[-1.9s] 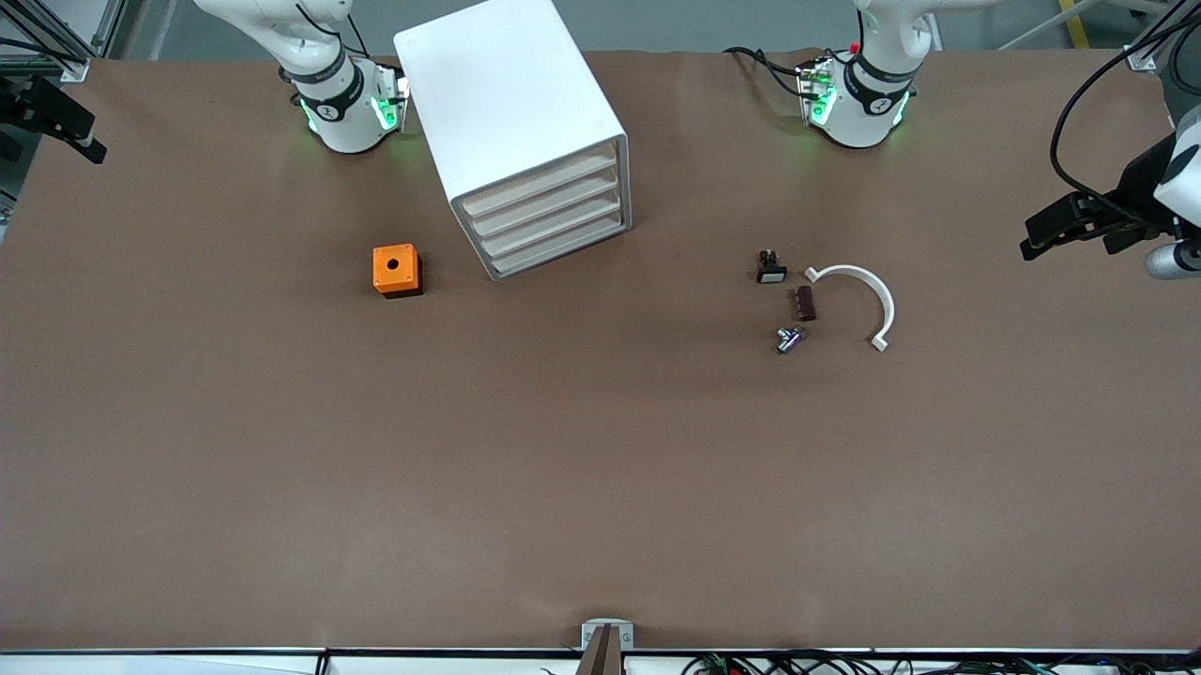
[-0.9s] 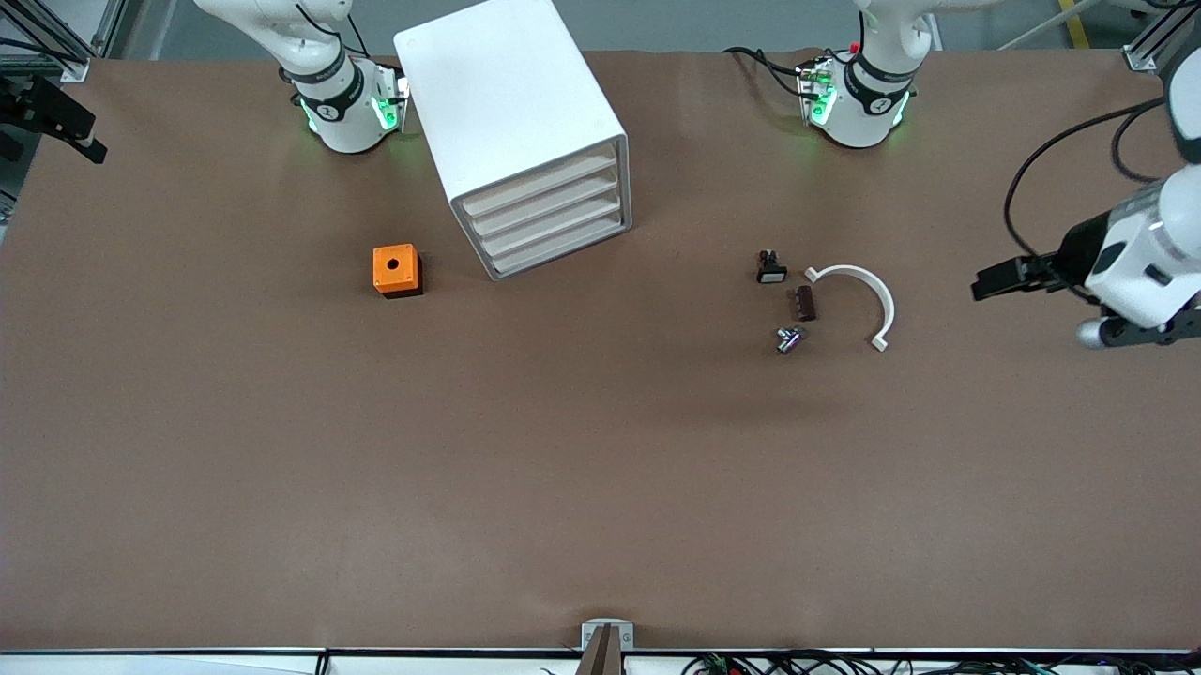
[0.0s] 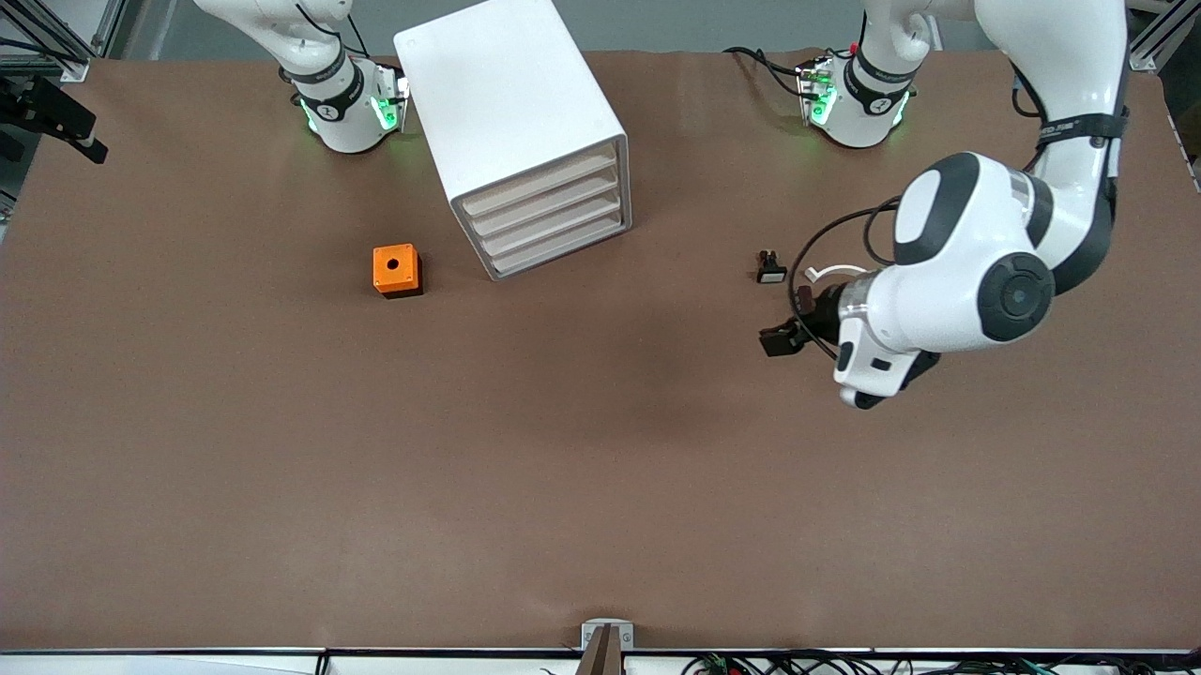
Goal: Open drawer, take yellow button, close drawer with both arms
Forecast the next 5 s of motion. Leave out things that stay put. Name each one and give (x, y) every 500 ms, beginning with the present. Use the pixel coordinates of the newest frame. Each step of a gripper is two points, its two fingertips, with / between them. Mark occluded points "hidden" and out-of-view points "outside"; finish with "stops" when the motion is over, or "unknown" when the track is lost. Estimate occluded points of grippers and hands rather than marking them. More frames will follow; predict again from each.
robot's left gripper: (766, 337)/(815, 306) (699, 313)/(745, 277) (661, 321)/(697, 275) (631, 313)/(654, 258) (625, 281)/(639, 228) (620, 242)/(631, 192) (612, 221)/(616, 189) (594, 199)/(596, 173) (591, 180)/(591, 156) (591, 157)/(591, 142) (592, 154)/(592, 149)
robot's right gripper: (23, 155)/(102, 157) (24, 155)/(102, 157) (24, 155)/(102, 157) (25, 154)/(103, 156) (25, 154)/(103, 156) (25, 154)/(103, 156) (25, 153)/(104, 155) (22, 152)/(101, 154) (17, 155)/(97, 158) (36, 194)/(113, 195) (46, 211)/(122, 210)

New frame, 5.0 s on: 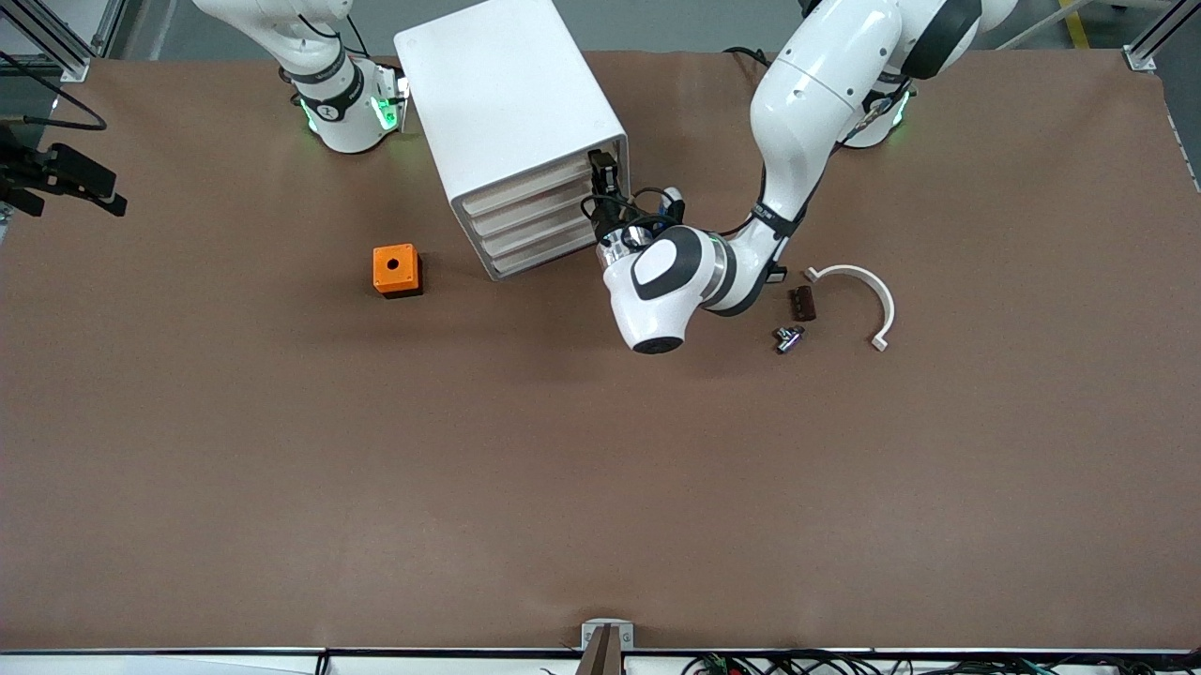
white top drawer: (518, 124) (530, 154) (545, 194) (555, 219) stops
yellow button with black body: hidden (546, 184) (560, 213) (572, 241) (574, 246) (574, 246) (574, 246) (574, 246) (574, 246) (573, 246) (558, 252)
robot's left gripper: (592, 154)/(592, 149) (594, 170)/(594, 164) (612, 222)/(612, 216) (626, 257)/(626, 249) (625, 268)/(627, 253) (620, 295)/(634, 248) (631, 320)/(659, 264) (652, 332)/(689, 282) (686, 371)/(724, 328) (701, 412)/(740, 373) (697, 414)/(741, 379)
robot's right gripper: (44, 209)/(121, 209) (65, 245)/(136, 245) (61, 265)/(128, 268) (148, 252)/(206, 279) (312, 195)/(359, 238) (479, 176)/(514, 223) (544, 196)/(572, 242) (558, 207)/(584, 253) (563, 213)/(589, 259) (571, 229)/(584, 251) (572, 235)/(582, 255)

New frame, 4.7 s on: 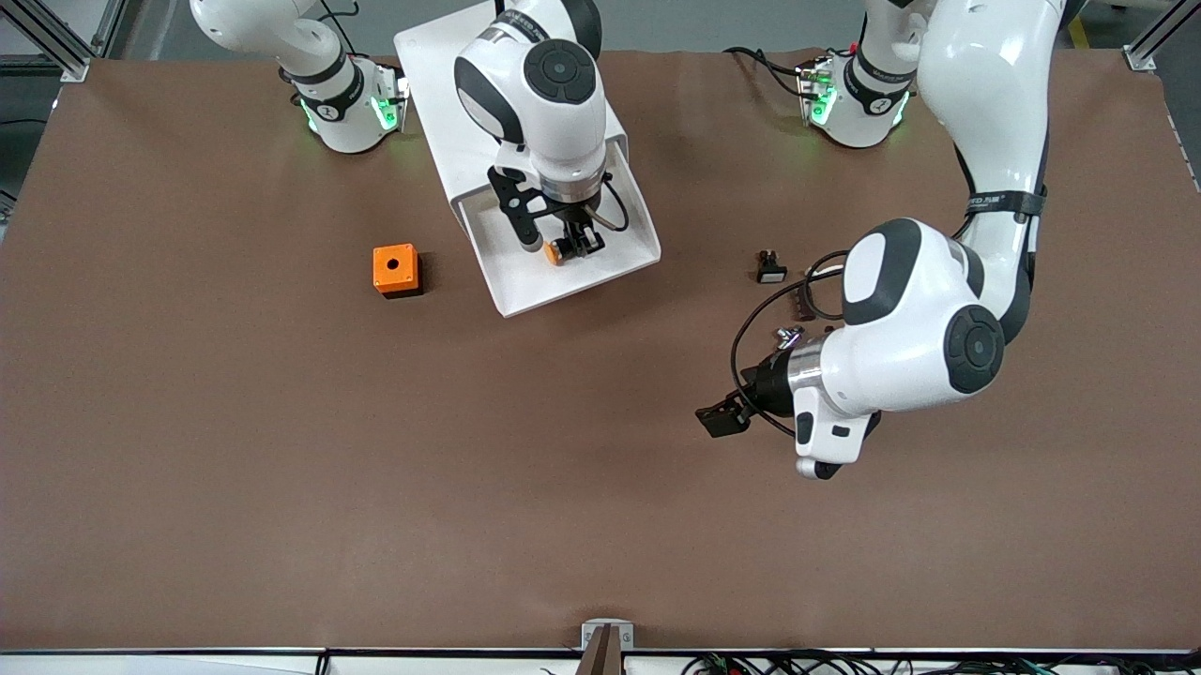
white top drawer: (557, 223) (557, 223) (557, 223) (557, 223) (557, 223) (557, 223) (556, 221) (549, 207) (540, 182) (532, 163) (528, 150)
yellow button with black body: (572, 246) (545, 257) (402, 302) (314, 332) (238, 359) (187, 379) (186, 387) (199, 394) (205, 400) stops
robot's left gripper: (700, 417)/(741, 379) (692, 410)/(739, 377) (680, 403)/(726, 366) (643, 376)/(692, 343) (610, 348)/(661, 320) (592, 330)/(643, 305) (574, 313)/(626, 291) (551, 288)/(603, 270) (529, 262)/(581, 245) (520, 244)/(570, 226) (514, 227)/(563, 208)
robot's right gripper: (572, 231)/(583, 250) (554, 241)/(565, 261) (411, 279)/(431, 298) (255, 327)/(277, 338) (198, 348)/(221, 355) (180, 370)/(202, 373) (178, 376)/(199, 380) (196, 382)/(215, 385) (199, 391)/(218, 392) (191, 395)/(227, 398) (168, 391)/(214, 395)

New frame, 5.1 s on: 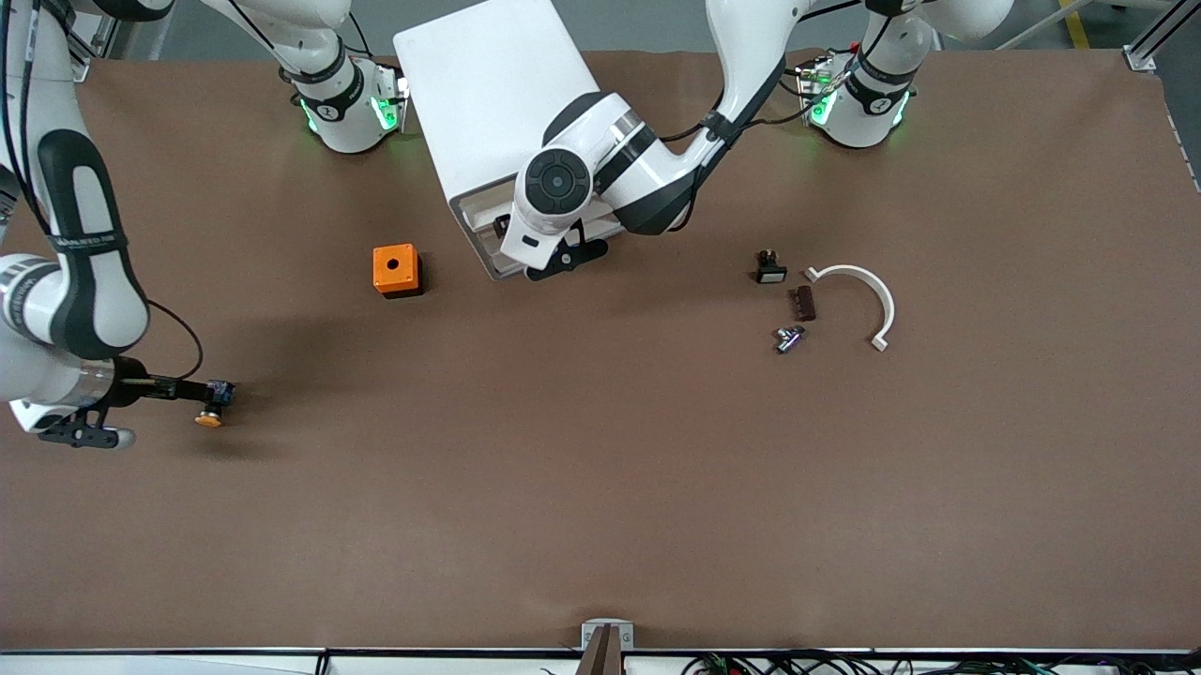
white top drawer: (527, 148) (524, 137) (521, 132) stops
robot's left gripper: (514, 226)/(562, 207) (510, 214)/(558, 194) (510, 212)/(557, 193) (508, 213)/(556, 193) (523, 244)/(572, 219) (567, 293)/(613, 260) (661, 362)/(703, 321) (751, 408)/(786, 361) (790, 415)/(832, 375) (877, 360)/(934, 343) (950, 291)/(1014, 285)
robot's right gripper: (158, 389)/(205, 394) (109, 362)/(166, 371) (55, 315)/(124, 322) (57, 294)/(131, 298) (60, 295)/(133, 300) (47, 291)/(122, 296) (28, 277)/(105, 283) (18, 226)/(97, 232) (38, 219)/(115, 223) (36, 218)/(113, 222) (27, 215)/(106, 218)

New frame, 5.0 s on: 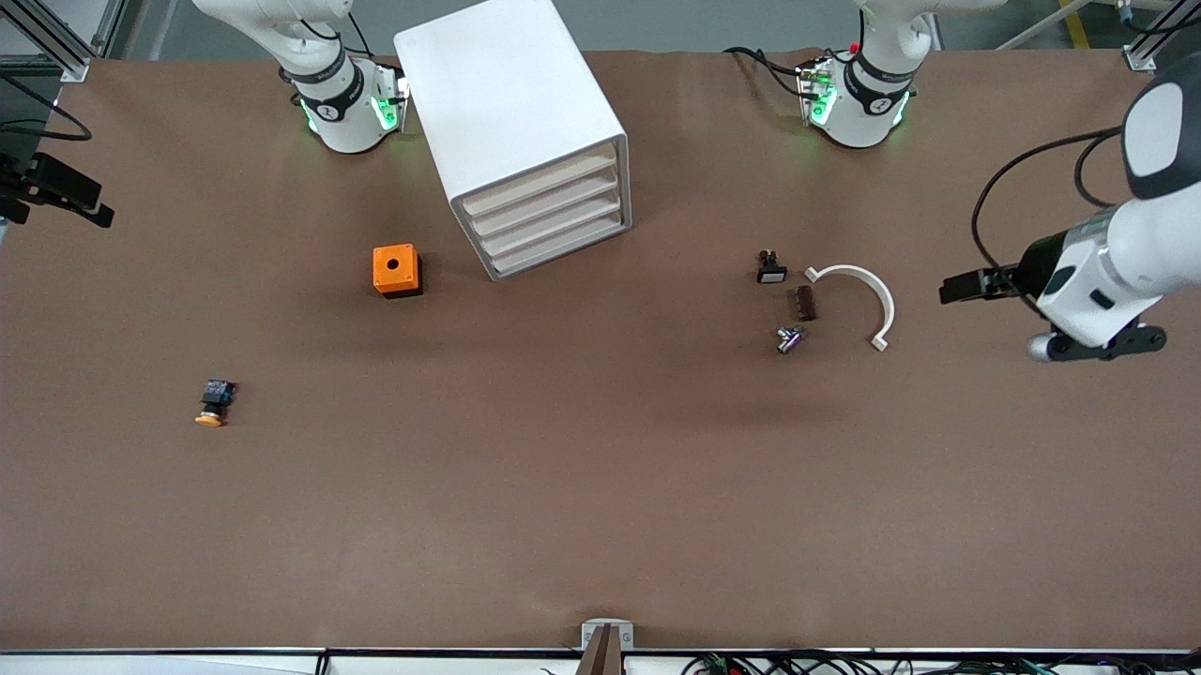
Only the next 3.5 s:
robot's left gripper: (945, 296)/(1009, 289) (951, 269)/(1013, 265) (1000, 250)/(1072, 246) (1027, 234)/(1105, 229) (1030, 231)/(1109, 227) (1017, 228)/(1094, 223) stops
robot's right gripper: (29, 216)/(107, 219) (30, 211)/(110, 213) (28, 207)/(108, 209) (37, 199)/(114, 202) stops

